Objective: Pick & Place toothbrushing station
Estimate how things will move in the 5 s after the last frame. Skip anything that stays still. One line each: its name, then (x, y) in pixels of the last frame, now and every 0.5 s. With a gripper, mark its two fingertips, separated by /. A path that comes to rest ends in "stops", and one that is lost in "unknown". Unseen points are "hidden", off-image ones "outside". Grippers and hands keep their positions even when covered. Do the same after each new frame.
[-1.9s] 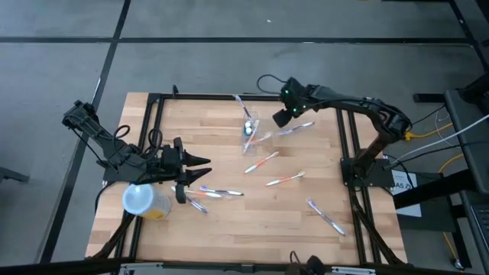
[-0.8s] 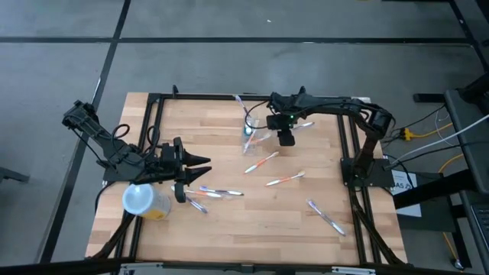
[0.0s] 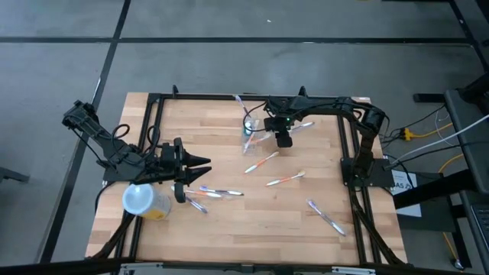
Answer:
purple wrapped toothbrush: (296, 128) (295, 128) (295, 126) (293, 105) (274, 103) (256, 107) (247, 109) stops
robot's left gripper: (211, 161)/(212, 168) (211, 161)/(212, 168) (211, 161)/(212, 168) (211, 161)/(212, 167) (211, 161)/(212, 167) (211, 162)/(211, 168) (210, 162)/(211, 168) (211, 163)/(211, 169) (209, 158)/(210, 164) (203, 160)/(204, 167) (200, 163)/(201, 170)
robot's right gripper: (277, 137)/(276, 131) (276, 137)/(276, 134) (278, 133)/(278, 133) (275, 110)/(275, 110) (259, 87)/(259, 87) (245, 92)/(245, 92) (243, 99)/(243, 98) (241, 105)/(242, 100) (239, 166)/(239, 162) (254, 196)/(254, 194) (289, 200)/(290, 197)

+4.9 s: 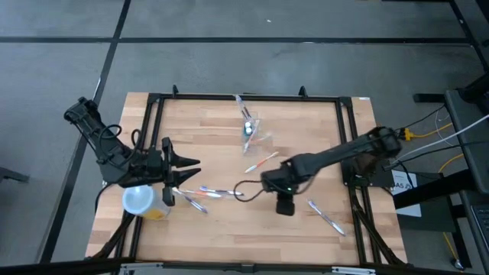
robot's right gripper: (281, 200)/(281, 197) (307, 200)/(309, 196) (307, 206)/(310, 201) (307, 204)/(309, 200) (309, 202)/(312, 198) (310, 208)/(313, 204) (301, 210)/(301, 210) (291, 208)/(292, 205) (304, 216)/(311, 205) (303, 221)/(308, 211) (304, 218)/(304, 217)

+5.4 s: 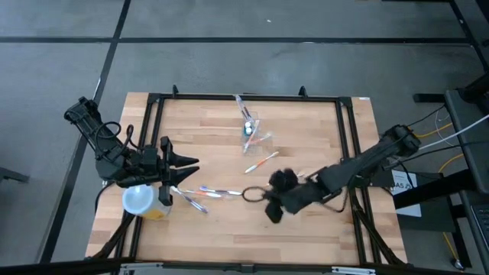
purple wrapped toothbrush: hidden (259, 131) (249, 107) (245, 108) stops
robot's right gripper: (263, 196)/(263, 196) (244, 110)/(244, 110) (244, 85)/(244, 85) (239, 94)/(239, 94) (243, 105)/(243, 105) (243, 105)/(247, 102) (249, 99)/(254, 96) (246, 133)/(248, 128) (244, 179)/(245, 175) (241, 194)/(241, 190) (236, 194)/(237, 190)

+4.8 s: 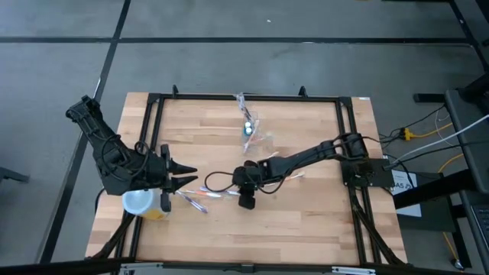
purple wrapped toothbrush: (222, 191) (222, 191) (222, 189) (222, 189) (222, 189) (222, 189) (225, 189) (227, 184) (227, 165) (230, 139) (242, 119)
robot's right gripper: (238, 192)/(239, 188) (236, 198)/(237, 194) (231, 200)/(232, 195) (221, 184)/(222, 179) (224, 191)/(224, 187) (227, 195)/(227, 190) (231, 194)/(231, 192) (233, 192)/(233, 192) (229, 172)/(229, 171) (228, 134)/(228, 134) (246, 115)/(246, 115)

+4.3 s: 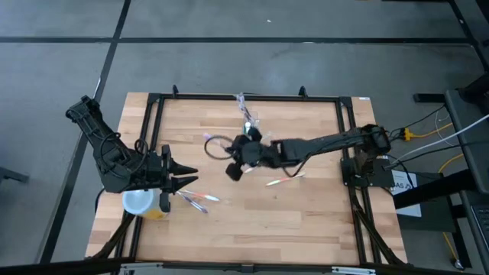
purple wrapped toothbrush: (225, 147) (237, 127) (250, 107) (259, 93) (253, 101) (245, 105) (245, 107) (246, 105) (247, 102) (245, 105) (245, 108)
robot's left gripper: (198, 172)/(198, 177) (198, 173)/(198, 179) (200, 168)/(201, 173) (205, 165)/(206, 171) (206, 168)/(207, 173) (214, 179)/(215, 184) stops
robot's right gripper: (226, 149)/(226, 149) (236, 129)/(236, 128) (256, 104)/(256, 103) (259, 93)/(259, 93) (254, 104)/(254, 104) (249, 104)/(249, 104) (248, 107)/(249, 107) (249, 110)/(249, 110) (249, 102)/(249, 102) (246, 103)/(247, 103) (248, 109)/(249, 108)

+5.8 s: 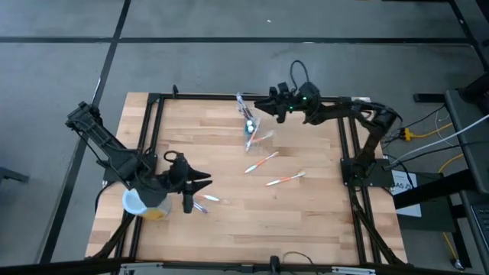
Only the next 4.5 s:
orange wrapped toothbrush: (200, 195) (200, 195) (200, 195) (203, 195) (218, 198) (236, 201) (240, 202) (240, 202) (241, 195) (241, 189)
robot's left gripper: (212, 176)/(213, 181) (185, 181)/(189, 183) (188, 195)/(190, 203) (192, 187)/(193, 195) (205, 191)/(207, 198) (244, 188)/(246, 195) (221, 194)/(227, 194) (225, 211)/(231, 211) (222, 194)/(228, 193) (224, 164)/(230, 164)
robot's right gripper: (254, 105)/(254, 102) (275, 128)/(273, 126) (272, 178)/(270, 175) (275, 187)/(274, 183) (283, 198)/(281, 194) (286, 199)/(284, 195) (285, 203)/(284, 199) (285, 202)/(284, 198) (287, 205)/(286, 201) (288, 206)/(287, 202)

